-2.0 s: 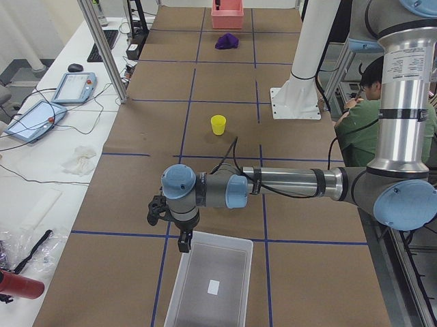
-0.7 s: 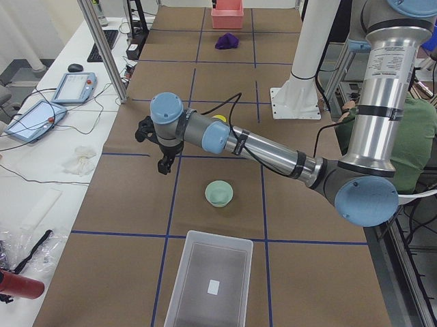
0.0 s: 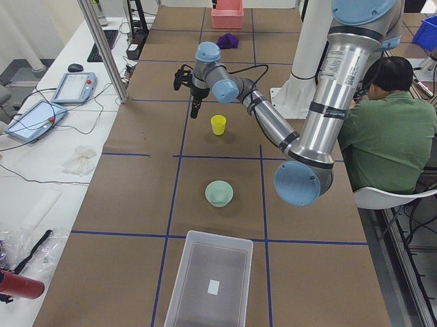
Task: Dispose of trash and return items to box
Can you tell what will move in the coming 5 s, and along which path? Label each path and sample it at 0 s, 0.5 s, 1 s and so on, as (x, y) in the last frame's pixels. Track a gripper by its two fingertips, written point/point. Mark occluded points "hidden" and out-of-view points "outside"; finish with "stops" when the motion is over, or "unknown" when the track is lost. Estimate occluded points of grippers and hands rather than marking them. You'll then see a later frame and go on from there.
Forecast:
yellow cup: (218, 125) (218, 125) (218, 125) (219, 124) (221, 122) (216, 118) (199, 112) (185, 119) (170, 127) (161, 139) (153, 154)
robot's left gripper: (191, 119)/(196, 103) (210, 122)/(211, 108) (214, 132)/(213, 119) (218, 134)/(219, 122) (220, 133)/(220, 128) (220, 121)/(220, 121) (202, 116)/(202, 115) (184, 120)/(185, 120) (168, 132)/(168, 131) (158, 141)/(158, 141) (149, 157)/(149, 157)
robot's right gripper: (215, 10)/(216, 6) (215, 9)/(216, 5) (215, 9)/(215, 5) (215, 9)/(216, 5) (215, 9)/(215, 5) (214, 9)/(215, 5) (215, 11)/(216, 7) (218, 24)/(219, 20) (223, 38)/(224, 33) (229, 43)/(230, 37) (232, 40)/(232, 38)

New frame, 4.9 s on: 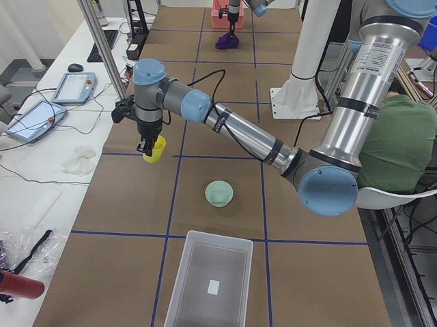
yellow cup: (154, 149) (152, 175) (151, 200) (176, 227) (207, 255) hidden hidden hidden hidden (218, 255) (218, 255)
purple cloth: (227, 42) (228, 36) (229, 30) (229, 19) (229, 7) (228, 3) (227, 1) hidden hidden hidden hidden
robot's left gripper: (150, 155)/(150, 154) (143, 168)/(144, 167) (140, 206)/(141, 206) (179, 247)/(180, 246) (208, 263)/(208, 262) (217, 264)/(217, 263) (221, 259)/(221, 258) (221, 263)/(221, 261) (212, 259)/(215, 246) (203, 248)/(212, 225) (190, 217)/(198, 194)
robot's right gripper: (232, 41)/(232, 37) (231, 36)/(231, 36) (229, 22)/(229, 22) (230, 10)/(230, 10) outside outside outside outside outside stops

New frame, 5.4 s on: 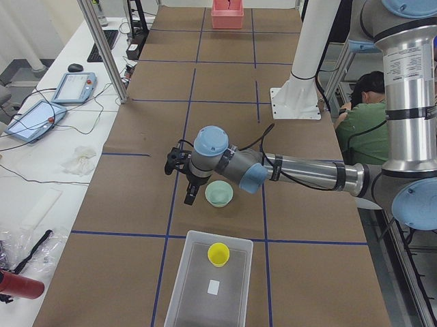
pale green bowl: (219, 193) (219, 193) (219, 193) (220, 193) (220, 192) (222, 191) (225, 182) (227, 176) hidden hidden hidden
robot's left gripper: (189, 201)/(196, 179) (201, 203)/(207, 182) (208, 207)/(213, 188) (214, 214)/(218, 195) (219, 212)/(221, 199) (224, 199)/(224, 199) (232, 186)/(232, 186) (224, 195)/(224, 195) (204, 223)/(204, 222) (198, 271)/(198, 270) (209, 305)/(209, 304)
robot's right gripper: outside outside outside outside outside outside (227, 0)/outside (228, 6)/(227, 0) (225, 8)/(224, 2) (220, 8)/(220, 3) (218, 7)/(218, 3)

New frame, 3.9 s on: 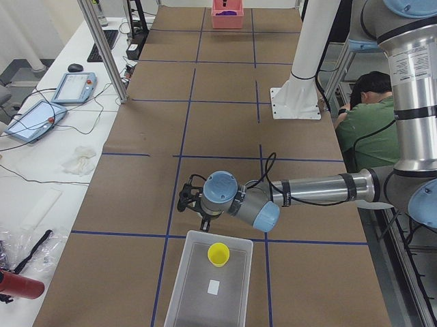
pale green bowl: hidden hidden hidden (205, 300) (209, 308) (211, 313) stops
robot's left gripper: (206, 218)/(206, 218) (197, 265)/(197, 265) (209, 302)/(209, 302) (209, 324)/(209, 323) outside/(203, 314) (180, 298)/(184, 266) (167, 266)/(176, 237) (166, 236)/(175, 212) (177, 237)/(184, 212) (187, 242)/(193, 218) (191, 239)/(197, 214)

